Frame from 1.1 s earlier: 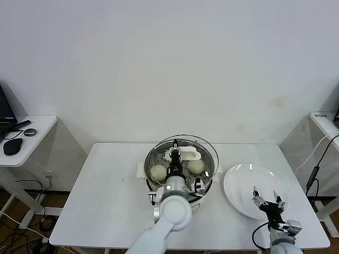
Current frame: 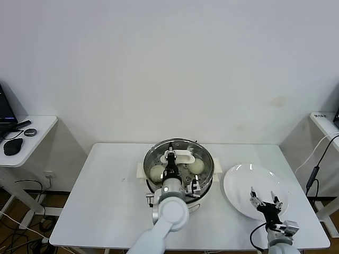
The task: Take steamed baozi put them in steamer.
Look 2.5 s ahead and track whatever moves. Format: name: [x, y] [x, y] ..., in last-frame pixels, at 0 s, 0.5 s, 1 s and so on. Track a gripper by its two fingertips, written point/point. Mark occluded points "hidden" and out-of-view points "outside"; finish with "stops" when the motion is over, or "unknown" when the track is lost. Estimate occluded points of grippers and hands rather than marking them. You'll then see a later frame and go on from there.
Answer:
robot's left gripper: [171, 144]/[171, 146] [173, 145]/[173, 147] [171, 146]/[171, 148] [173, 149]/[174, 156] [166, 148]/[175, 165] [125, 162]/[147, 175]
robot's right gripper: [274, 191]/[255, 186] [274, 192]/[255, 187] [274, 192]/[255, 187] [274, 191]/[255, 186] [272, 193]/[253, 188] [257, 196]/[237, 195]

